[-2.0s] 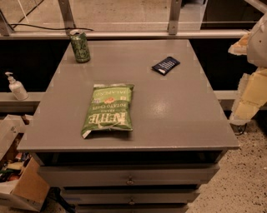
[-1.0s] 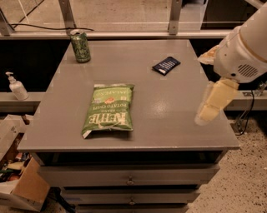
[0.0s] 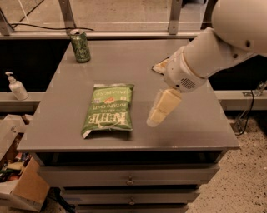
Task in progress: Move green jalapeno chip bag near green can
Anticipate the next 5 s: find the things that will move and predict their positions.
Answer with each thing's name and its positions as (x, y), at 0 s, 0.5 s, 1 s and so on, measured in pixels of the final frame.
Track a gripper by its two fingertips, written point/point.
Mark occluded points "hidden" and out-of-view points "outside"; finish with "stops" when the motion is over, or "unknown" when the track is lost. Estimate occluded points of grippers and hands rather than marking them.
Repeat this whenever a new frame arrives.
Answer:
green jalapeno chip bag: (109, 109) (109, 109) (109, 109) (106, 106) (108, 97) (111, 85) (113, 81) (114, 75) (115, 68) (111, 61) (107, 57)
robot gripper: (151, 124)/(153, 68) (135, 131)/(137, 76) (124, 135)/(125, 81) (120, 129)/(122, 90) (120, 114)/(123, 88) (123, 93)/(125, 80) (124, 86)/(126, 78) (126, 80)/(126, 72) (127, 73)/(127, 65) (124, 64)/(123, 56) (118, 58)/(117, 51)

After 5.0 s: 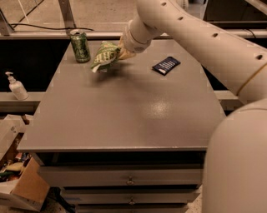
green jalapeno chip bag: (107, 57) (105, 56) (103, 53) (101, 53) stops
robot gripper: (118, 58)/(117, 51) (115, 57)/(114, 50) (113, 56)/(112, 48) (112, 57)/(110, 47) (111, 62)/(107, 43) (114, 71)/(110, 30) (119, 72)/(117, 26) (122, 73)/(128, 26) (128, 71)/(141, 24) (140, 69)/(160, 22) (149, 68)/(171, 22)

